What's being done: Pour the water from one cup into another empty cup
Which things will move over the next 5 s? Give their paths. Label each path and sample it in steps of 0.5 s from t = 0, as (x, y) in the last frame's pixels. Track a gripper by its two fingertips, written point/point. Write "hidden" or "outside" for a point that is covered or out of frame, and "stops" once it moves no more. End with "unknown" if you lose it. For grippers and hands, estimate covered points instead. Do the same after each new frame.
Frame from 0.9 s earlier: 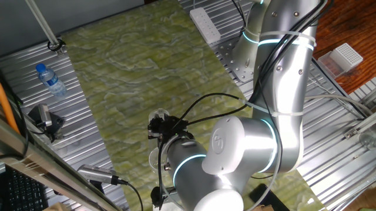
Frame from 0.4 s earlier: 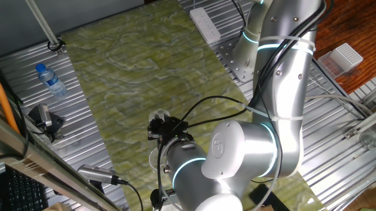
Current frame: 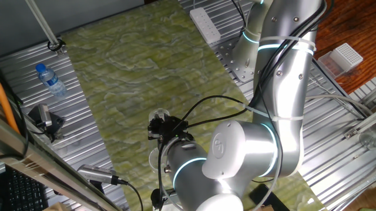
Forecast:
gripper: (163, 116)/(159, 116) (163, 116)/(158, 116) (163, 116)/(159, 115) (165, 111)/(160, 111) (165, 106)/(160, 106) (169, 105)/(164, 104) (171, 105)/(166, 104) (171, 106)/(167, 105) (171, 106)/(167, 105) (170, 109)/(166, 107) (170, 110)/(166, 109)

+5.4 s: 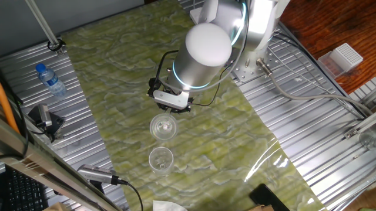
clear plastic cup with handle: (164, 127) (164, 127) (163, 128) (164, 130) (164, 131) (164, 132) (165, 133) (165, 134) (165, 135) (165, 134) (164, 133)
gripper: (170, 112)/(166, 110) (170, 113)/(166, 112) (170, 114)/(166, 113) (170, 116)/(166, 114) (171, 117)/(167, 115) (171, 118)/(167, 117) (171, 120)/(168, 118) (172, 121)/(168, 120) (172, 122)/(169, 120) (173, 122)/(168, 120) (173, 122)/(165, 119)

